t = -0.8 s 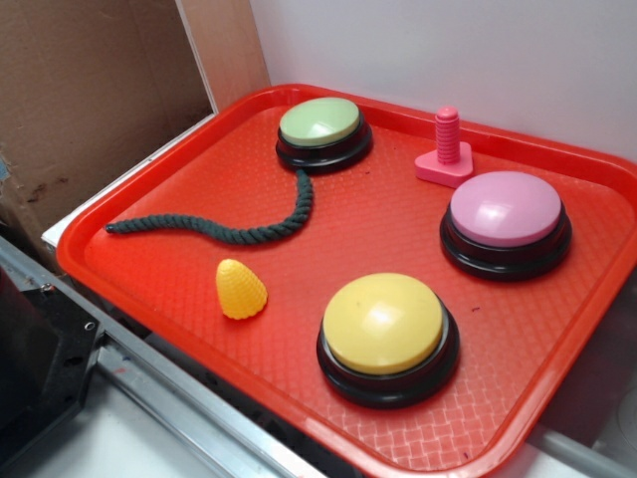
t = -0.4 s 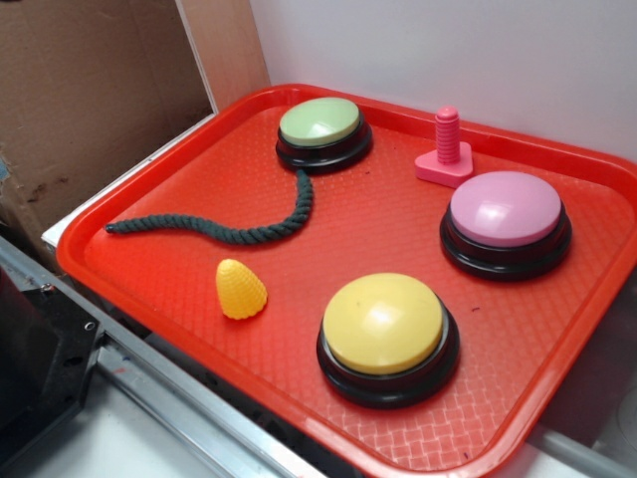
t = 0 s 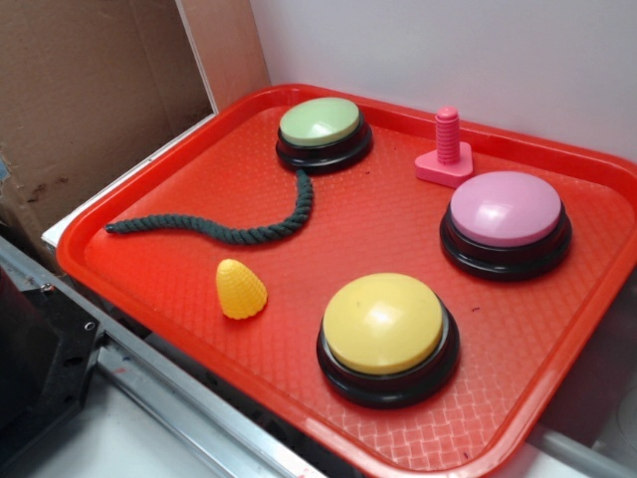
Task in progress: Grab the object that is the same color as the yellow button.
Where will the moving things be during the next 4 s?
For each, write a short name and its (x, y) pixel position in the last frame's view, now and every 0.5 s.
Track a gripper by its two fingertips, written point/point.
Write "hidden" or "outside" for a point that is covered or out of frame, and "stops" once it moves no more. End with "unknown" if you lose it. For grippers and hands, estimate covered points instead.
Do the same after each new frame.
yellow toy corn: (241, 290) (241, 290) (241, 290) (239, 292) (237, 296) (236, 306) (236, 326) hidden hidden
robot's right gripper: outside (166, 28)/(195, 70) (188, 186)/(200, 223) (256, 266)/(263, 312) (252, 279)/(259, 328) (246, 300)/(256, 346) (257, 313)/(269, 350) (207, 160)/(229, 195) outside

